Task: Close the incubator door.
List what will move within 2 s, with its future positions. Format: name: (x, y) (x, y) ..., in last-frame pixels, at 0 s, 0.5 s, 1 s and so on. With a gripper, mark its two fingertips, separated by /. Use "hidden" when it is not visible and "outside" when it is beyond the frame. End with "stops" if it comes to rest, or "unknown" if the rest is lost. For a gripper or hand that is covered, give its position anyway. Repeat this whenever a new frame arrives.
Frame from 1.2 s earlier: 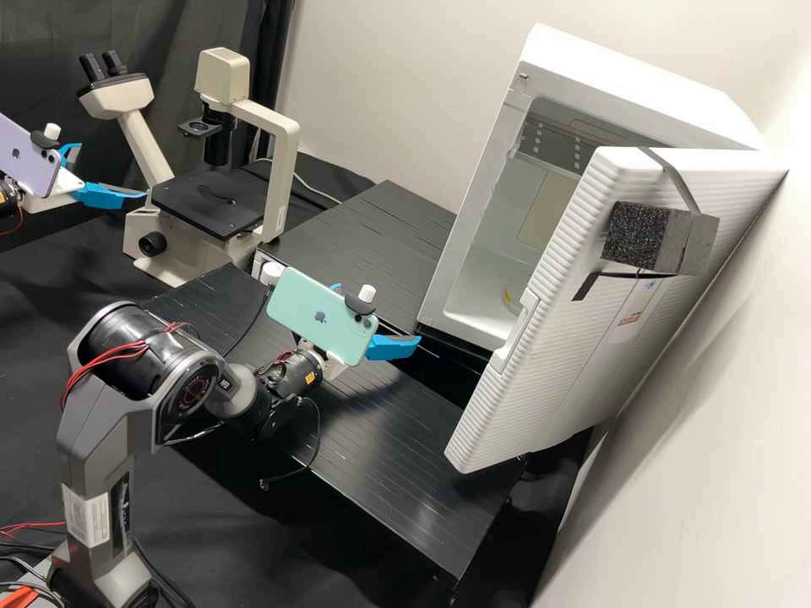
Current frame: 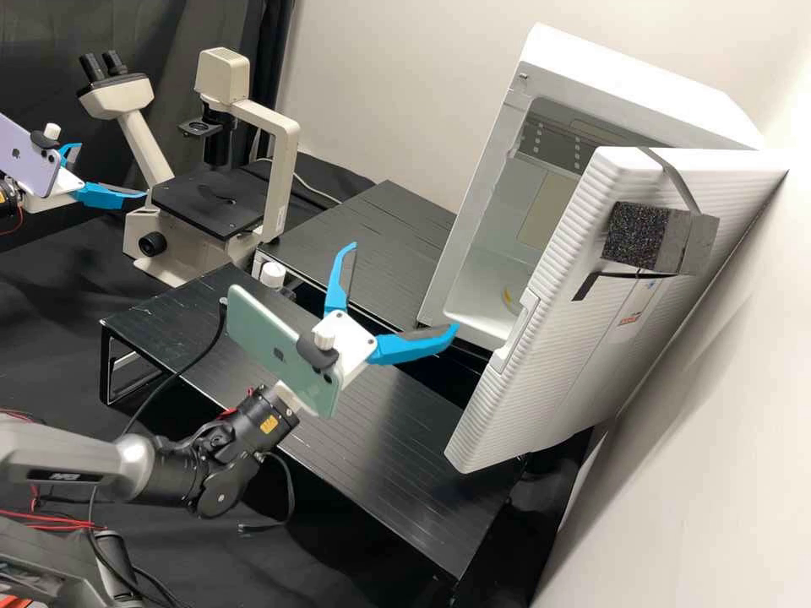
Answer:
white ribbed incubator door: (607, 299) (607, 299) (607, 299) (597, 273) (589, 252)
right gripper: (457, 326)/(355, 243) (508, 398)/(416, 288) (526, 448)/(451, 337) (483, 376)/(397, 285) (449, 318)/(354, 243)

